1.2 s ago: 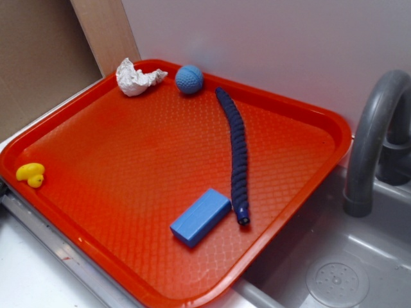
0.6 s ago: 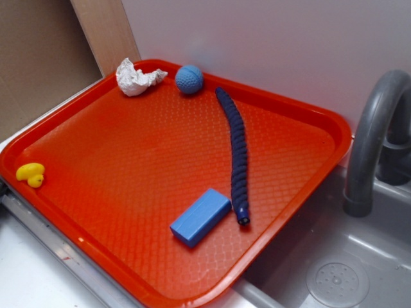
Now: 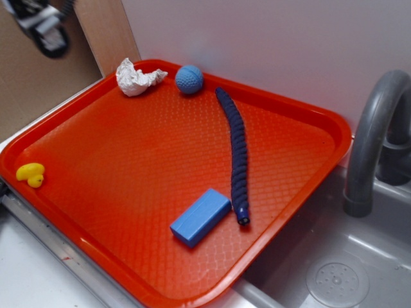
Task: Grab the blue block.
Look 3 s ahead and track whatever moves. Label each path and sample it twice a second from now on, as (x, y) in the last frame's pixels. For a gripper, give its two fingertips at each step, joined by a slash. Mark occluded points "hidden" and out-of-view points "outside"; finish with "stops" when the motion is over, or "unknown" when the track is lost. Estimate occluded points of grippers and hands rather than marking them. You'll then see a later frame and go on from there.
blue rectangular block: (201, 218) (201, 218) (201, 218) (193, 209) (152, 166) (111, 123) (69, 80)
robot's right gripper: (48, 28)/(66, 38) (118, 110)/(139, 125) (164, 169)/(200, 190) (177, 199)/(214, 231) (180, 201)/(209, 228) (132, 159)/(162, 182) (46, 70)/(82, 81)

